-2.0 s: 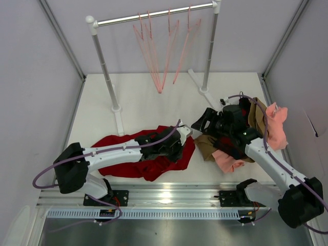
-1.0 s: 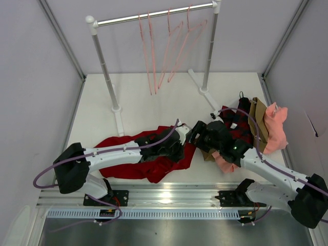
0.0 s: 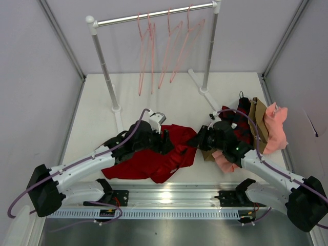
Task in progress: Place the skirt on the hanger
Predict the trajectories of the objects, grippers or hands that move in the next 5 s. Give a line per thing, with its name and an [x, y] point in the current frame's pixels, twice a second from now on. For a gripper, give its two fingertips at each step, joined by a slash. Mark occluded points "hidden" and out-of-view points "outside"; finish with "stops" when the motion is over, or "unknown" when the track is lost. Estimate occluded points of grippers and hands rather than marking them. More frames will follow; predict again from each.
robot's left gripper: [165, 142]/[174, 147] [179, 153]/[183, 156] [181, 151]/[186, 153] [177, 149]/[183, 152] [177, 147]/[182, 149] [180, 149]/[184, 151] [183, 149]/[184, 150] [182, 148]/[182, 148] [180, 149]/[180, 149] [181, 152]/[181, 152] [182, 155]/[182, 155]
robot's right gripper: [188, 143]/[188, 143] [187, 140]/[188, 140] [188, 140]/[189, 140] [188, 141]/[189, 141] [188, 141]/[188, 141] [188, 141]/[188, 141] [188, 141]/[188, 141] [188, 141]/[189, 142] [191, 134]/[200, 135] [182, 149]/[188, 148] [191, 150]/[197, 147]

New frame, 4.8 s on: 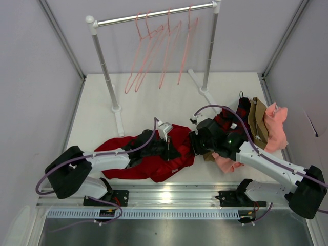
robot's left gripper: [181, 155]/[181, 155] [183, 158]/[186, 159] [186, 157]/[190, 158] [189, 155]/[191, 155] [191, 155]/[191, 155] [188, 151]/[188, 151] [183, 153]/[183, 153] stops
robot's right gripper: [190, 150]/[196, 148] [192, 149]/[198, 146] [195, 145]/[201, 142] [195, 145]/[202, 142] [196, 144]/[201, 142] [188, 150]/[192, 147] [183, 154]/[191, 147] [183, 157]/[188, 149] [185, 157]/[187, 148] [184, 150]/[185, 145] [183, 149]/[183, 148]

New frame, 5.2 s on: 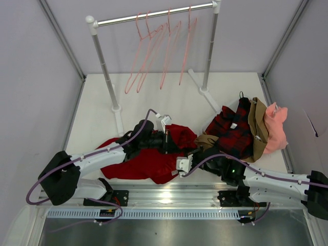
robot's left gripper: [181, 151]/[181, 151] [174, 147]/[183, 149] [162, 135]/[171, 138] [163, 139]/[171, 144] [173, 132]/[178, 137] [174, 131]/[179, 136] [175, 133]/[179, 138] [166, 104]/[173, 110] [191, 61]/[202, 65] [188, 58]/[198, 60] [183, 60]/[194, 62]
robot's right gripper: [183, 149]/[183, 149] [184, 148]/[184, 148] [187, 144]/[187, 144] [185, 137]/[185, 137] [182, 144]/[182, 144] [183, 143]/[183, 143] [183, 142]/[183, 142] [189, 134]/[189, 134] [192, 132]/[192, 132] [190, 131]/[190, 131] [189, 132]/[189, 132]

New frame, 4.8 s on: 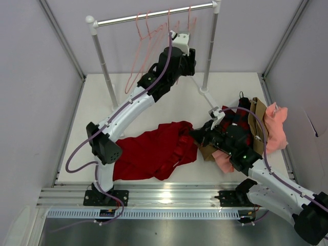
pink wire hanger: [188, 46] [187, 46] [187, 45] [187, 45] [187, 45] [188, 44] [185, 40] [176, 57] [163, 96] [150, 130] [153, 140]
robot's left gripper: [184, 61]/[195, 63] [180, 57]/[192, 59] [176, 52]/[187, 55] [180, 56]/[187, 58] [181, 55]/[187, 56] [183, 57]/[184, 57] [182, 55]/[182, 55] [173, 59]/[173, 59] [154, 115]/[154, 115] [140, 147]/[140, 147] [143, 154]/[143, 154]
robot's right gripper: [189, 132]/[189, 132] [188, 132]/[188, 132] [188, 132]/[188, 132] [188, 132]/[188, 132] [187, 131]/[187, 131] [187, 132]/[187, 132] [187, 130]/[187, 130] [193, 127]/[193, 127] [197, 124]/[197, 124] [196, 120]/[196, 120] [197, 120]/[197, 120]

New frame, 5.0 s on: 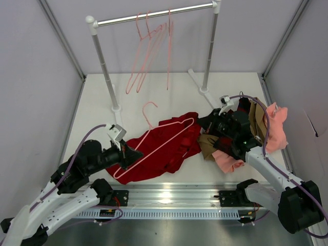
pink wire hanger: [153, 141] [157, 139] [158, 137] [159, 139] [160, 140] [155, 143] [154, 144] stops
robot's left gripper: [143, 154]/[143, 154] [147, 152]/[147, 152] [148, 150]/[148, 150] [148, 150]/[148, 150] [151, 151]/[151, 151] [146, 155]/[146, 155] stops
robot's right gripper: [197, 120]/[197, 120] [197, 121]/[197, 121] [196, 122]/[196, 122] [197, 123]/[198, 123] [199, 122]/[201, 122] [194, 140]/[197, 139] [199, 140]/[203, 140] [197, 139]/[200, 139] [196, 139]/[199, 139] [197, 140]/[200, 140] [199, 140]/[200, 140]

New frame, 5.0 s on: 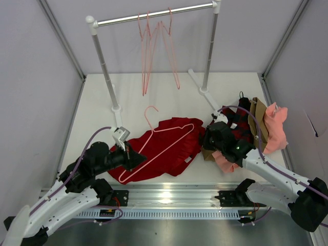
red skirt: [155, 151] [156, 151] [156, 151] [156, 151] [156, 151] [156, 151] [156, 151] [157, 151] [159, 152] [160, 151] [163, 151]
pink wire hanger: [155, 146] [159, 151] [161, 153] [163, 152] [167, 151] [171, 151] [172, 147] [176, 136] [184, 130] [192, 131] [196, 131]
robot's left gripper: [147, 158]/[147, 158] [149, 163]/[149, 163] [151, 164]/[151, 164] [153, 163]/[153, 163] [156, 163]/[156, 163] [161, 162]/[161, 162] [161, 160]/[161, 160] [164, 148]/[164, 148] [173, 142]/[173, 142] [181, 142]/[181, 142] [178, 140]/[185, 148]
robot's right gripper: [200, 141]/[200, 141] [202, 139]/[202, 139] [203, 138]/[203, 138] [201, 138]/[201, 138] [200, 137]/[200, 137] [197, 137]/[197, 137] [199, 130]/[214, 131] [199, 117]/[213, 116] [179, 134]/[189, 126] [176, 126]/[182, 124] [183, 128]/[183, 128]

